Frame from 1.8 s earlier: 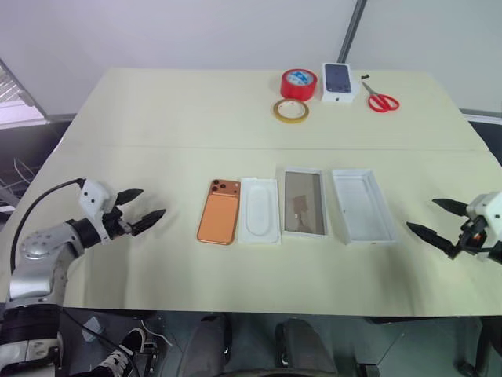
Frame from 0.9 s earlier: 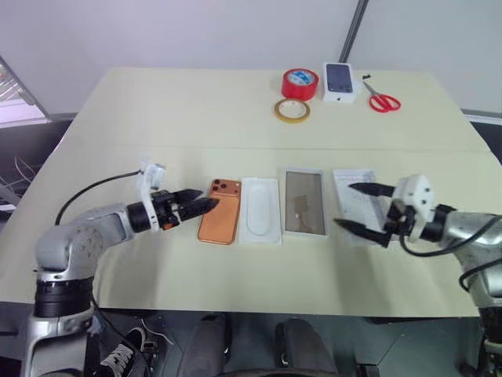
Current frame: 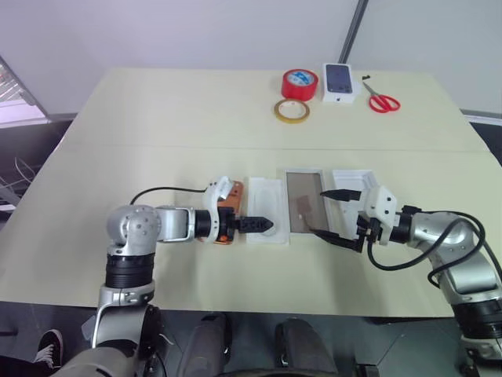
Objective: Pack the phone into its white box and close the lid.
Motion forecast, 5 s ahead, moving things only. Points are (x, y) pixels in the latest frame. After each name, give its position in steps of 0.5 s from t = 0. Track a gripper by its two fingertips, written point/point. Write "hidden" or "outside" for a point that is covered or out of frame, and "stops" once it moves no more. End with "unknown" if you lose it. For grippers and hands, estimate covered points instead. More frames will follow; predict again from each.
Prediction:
white insert tray: (267, 210) (270, 208) (256, 186) (260, 170) (272, 181) (282, 193) (284, 197) (287, 199) (288, 199) stops
white box base with brown interior: (307, 203) (309, 203) (310, 203) (304, 203) (292, 203) (285, 202) (285, 202) (287, 202) (288, 202) stops
left gripper: (268, 225)/(274, 225) (256, 226)/(259, 225) (242, 205)/(244, 204) (248, 190)/(249, 188) (257, 200)/(259, 199) (266, 209)/(270, 208) (235, 184)/(251, 190) (208, 182)/(227, 188) (203, 196)/(214, 198) (210, 202)/(217, 201) (217, 203)/(224, 202)
right gripper: (319, 194)/(309, 229) (321, 191)/(310, 227) (309, 212)/(303, 248) (300, 234)/(298, 239) (314, 226)/(312, 241) (322, 216)/(319, 237) (296, 201)/(295, 209) (285, 200)/(285, 201) (264, 207)/(264, 209) (250, 210)/(250, 212) (249, 209)/(249, 211)

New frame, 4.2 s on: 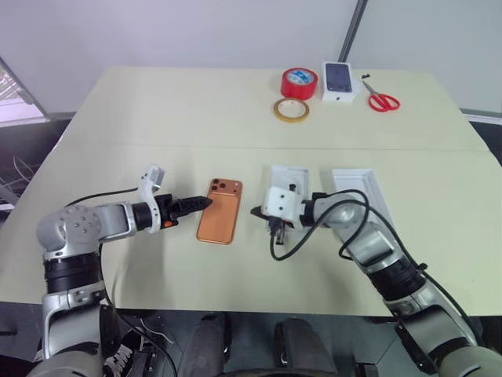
orange phone: (220, 211) (224, 212) (227, 212) (229, 212) (228, 212) (226, 213) (226, 211) (225, 209) (224, 207) (227, 199) (232, 186)
left gripper: (206, 202)/(213, 201) (213, 203)/(220, 202) (220, 204)/(227, 202) (225, 205)/(232, 203) (227, 209)/(233, 208) (229, 214)/(234, 212) (229, 213)/(232, 212) (226, 211)/(229, 209) (226, 209)/(229, 208) (229, 202)/(232, 200) (234, 189)/(237, 187)
right gripper: (250, 210)/(250, 212) (249, 210)/(249, 211) (248, 209)/(248, 211) (248, 208)/(248, 211) (246, 209)/(246, 212) (244, 210)/(244, 213) (244, 210)/(244, 213) (257, 208)/(254, 228) (277, 218)/(275, 242) (282, 223)/(280, 240) (279, 227)/(278, 235)

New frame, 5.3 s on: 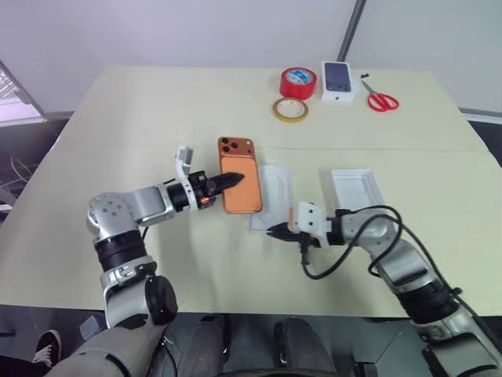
orange phone: (240, 175) (251, 190) (259, 199) (261, 202) (262, 203) (269, 204) (310, 209) (330, 213) stops
white insert tray: (272, 198) (265, 201) (261, 203) (260, 203) (262, 204) (269, 205) (310, 210) (330, 214) stops
white box base with brown interior: (272, 200) (265, 204) (261, 205) (260, 205) (262, 206) (269, 206) (310, 211) (331, 215) stops
white box lid with orange phone picture: (364, 207) (365, 207) (365, 207) (364, 207) (366, 208) (371, 209) (384, 211) (393, 212) (401, 211) stops
left gripper: (242, 178)/(245, 176) (252, 194)/(255, 192) (261, 198)/(268, 195) (257, 193)/(264, 190) (222, 189)/(225, 188) (241, 197)/(243, 198) (286, 204)/(288, 205) (300, 204)/(302, 206) (281, 190)/(283, 192) (254, 175)/(264, 187) (244, 182)/(252, 210)
right gripper: (267, 229)/(266, 233) (278, 212)/(275, 233) (283, 201)/(278, 227) (282, 196)/(277, 221) (288, 191)/(286, 199) (291, 200)/(291, 202) (330, 205)/(330, 208) (350, 208)/(350, 211) (356, 205)/(355, 208) (366, 203)/(354, 214) (378, 208)/(356, 220)

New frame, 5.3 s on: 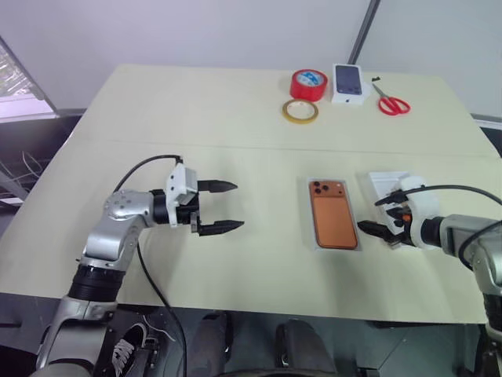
white box lid with orange phone picture: (403, 210) (393, 207) (385, 205) (357, 187) (303, 168) (289, 202) (305, 203) (317, 208) (328, 212) (338, 214) (345, 214)
left gripper: (238, 187)/(245, 223) (243, 191)/(250, 227) (246, 193)/(255, 228) (245, 187)/(255, 221) (248, 183)/(258, 210) (264, 192)/(266, 197) (290, 198)/(291, 200) (292, 204)/(294, 206) (295, 210)/(296, 213) (309, 210)/(310, 212) (314, 207)/(315, 209)
right gripper: (385, 211)/(357, 224) (380, 214)/(363, 221) (374, 214)/(369, 216) (346, 197)/(343, 196) (297, 178)/(294, 175) (286, 208)/(284, 206) (305, 202)/(303, 200) (323, 197)/(321, 197) (341, 193)/(340, 194) (354, 194)/(354, 196) (361, 196)/(361, 198)

